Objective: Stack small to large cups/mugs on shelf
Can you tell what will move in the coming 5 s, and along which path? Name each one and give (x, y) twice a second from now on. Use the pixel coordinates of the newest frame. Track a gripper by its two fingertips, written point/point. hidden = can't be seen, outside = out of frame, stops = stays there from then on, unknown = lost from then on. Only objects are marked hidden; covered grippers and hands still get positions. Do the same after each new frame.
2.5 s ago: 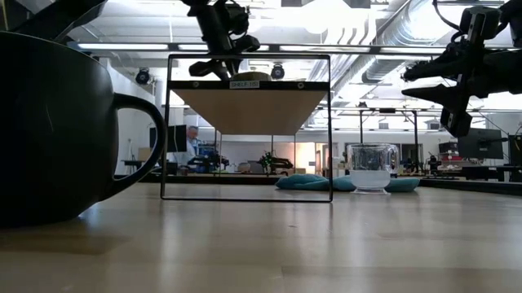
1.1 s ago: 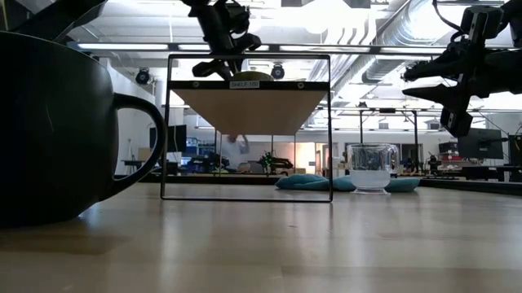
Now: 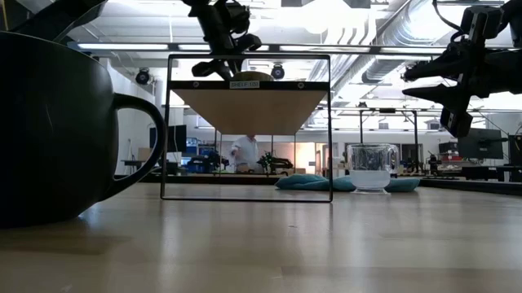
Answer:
robot's left gripper: (236, 89)/(239, 87) (234, 90)/(237, 88) (237, 89)/(240, 87) (233, 90)/(241, 87) (230, 91)/(244, 85) (229, 92)/(244, 85) (230, 92)/(245, 84) (233, 83)/(247, 75) (231, 67)/(245, 57) (229, 53)/(242, 42) (223, 30)/(234, 18)

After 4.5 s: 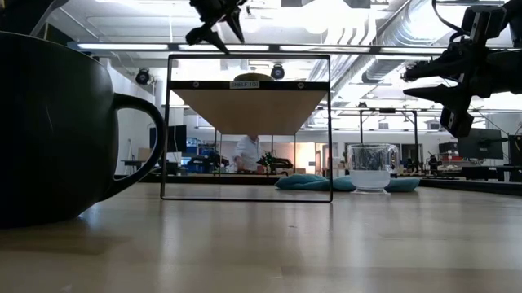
robot's left gripper: (229, 53)/(242, 42) (223, 30)/(234, 18) (223, 1)/outside outside outside outside outside outside outside outside (68, 50)/(38, 31)
robot's right gripper: (405, 78)/(404, 92) (405, 78)/(404, 92) (405, 78)/(404, 92) (405, 79)/(403, 92) (404, 79)/(402, 91) (404, 77)/(402, 90) (403, 66)/(401, 79) stops

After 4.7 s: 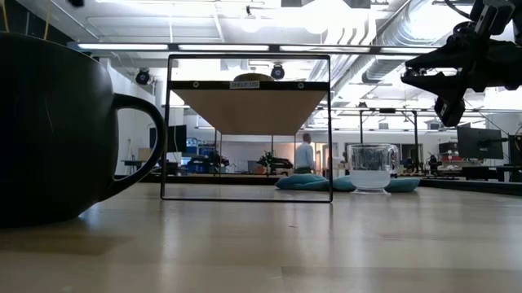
large black mug: (54, 128) (54, 128) (54, 128) (54, 128) (54, 128) (54, 128) (54, 128) (54, 128) (54, 128) (51, 123) (45, 116)
robot's left gripper: (78, 8)/outside (70, 65)/(35, 49) (99, 86)/(67, 75) (93, 91)/(64, 81) (88, 91)/(63, 82) (85, 107)/(59, 97) (90, 107)/(66, 98) (71, 109)/(55, 101) (71, 108)/(56, 100) (63, 107)/(61, 106) (63, 105)/(62, 105)

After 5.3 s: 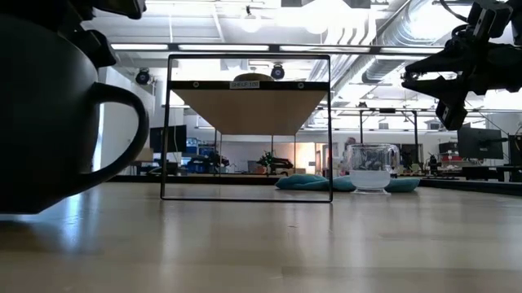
large black mug: (43, 116) (41, 75) (45, 24) hidden hidden hidden hidden (191, 0) (201, 12) (210, 29) (217, 42)
robot's left gripper: (63, 105)/(62, 105) (64, 73)/(64, 72) (73, 26)/(73, 26) outside outside outside outside outside (202, 9)/(202, 9) (211, 26)/(211, 26) (215, 38)/(215, 38)

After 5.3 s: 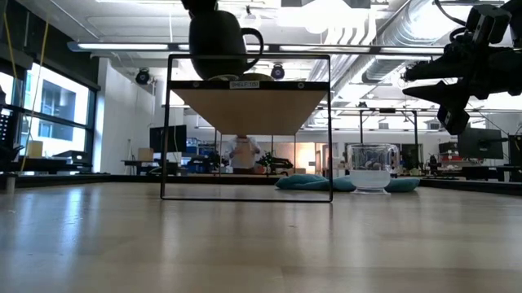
large black mug: (220, 49) (231, 56) (243, 60) (244, 68) (247, 76) (249, 75) (251, 73) stops
robot's left gripper: (219, 40)/(219, 40) (230, 50)/(230, 50) (242, 52)/(242, 52) (246, 59)/(246, 59) (249, 69)/(249, 69) (250, 69)/(250, 69) (251, 68)/(251, 68) (254, 72)/(254, 72) stops

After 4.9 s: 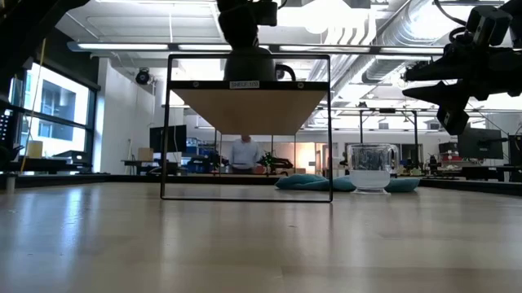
robot's left gripper: (253, 74)/(252, 73) (253, 74)/(252, 73) (253, 75)/(252, 73) (253, 75)/(252, 73) (253, 75)/(252, 73) (257, 61)/(256, 59) (245, 39)/(244, 38) outside outside outside outside
robot's right gripper: (405, 80)/(403, 93) (405, 80)/(403, 93) (405, 80)/(403, 93) (405, 80)/(403, 93) (405, 80)/(403, 93) (405, 80)/(403, 93) (405, 80)/(403, 93) (405, 81)/(403, 93) (405, 80)/(402, 93) (399, 57)/(397, 69) (402, 36)/(399, 48)

